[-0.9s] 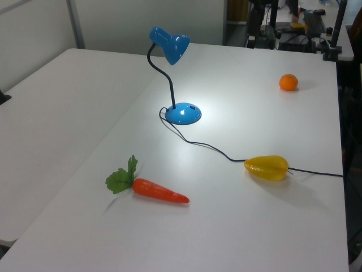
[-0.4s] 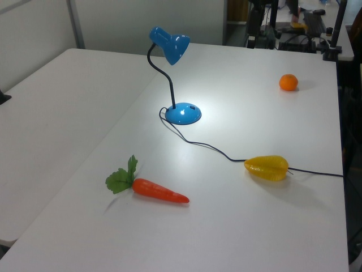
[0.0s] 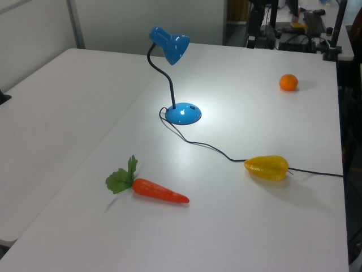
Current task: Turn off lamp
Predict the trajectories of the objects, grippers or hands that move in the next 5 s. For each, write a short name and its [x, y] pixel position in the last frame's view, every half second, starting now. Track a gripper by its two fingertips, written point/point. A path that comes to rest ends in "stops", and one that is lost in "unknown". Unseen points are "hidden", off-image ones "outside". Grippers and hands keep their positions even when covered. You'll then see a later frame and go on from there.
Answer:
gripper: [254, 38]/[250, 48] [254, 38]/[249, 47] [251, 44]/[249, 48] [250, 46]/[250, 46] [251, 50]/[251, 50] [248, 60]/[248, 60] [234, 77]/[234, 77] [222, 89]/[222, 89] [211, 97]/[211, 97] [202, 99]/[202, 99] [196, 103]/[196, 103]

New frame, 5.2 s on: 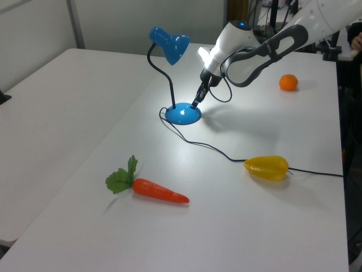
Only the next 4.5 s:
gripper: [195, 105]/[194, 106] [194, 106]/[194, 106] [195, 107]/[195, 107] [195, 107]/[195, 108] [201, 110]/[201, 110] [219, 103]/[219, 104] [241, 75]/[232, 83] [265, 32]/[251, 39] [264, 29]/[253, 36] [254, 34]/[252, 43]

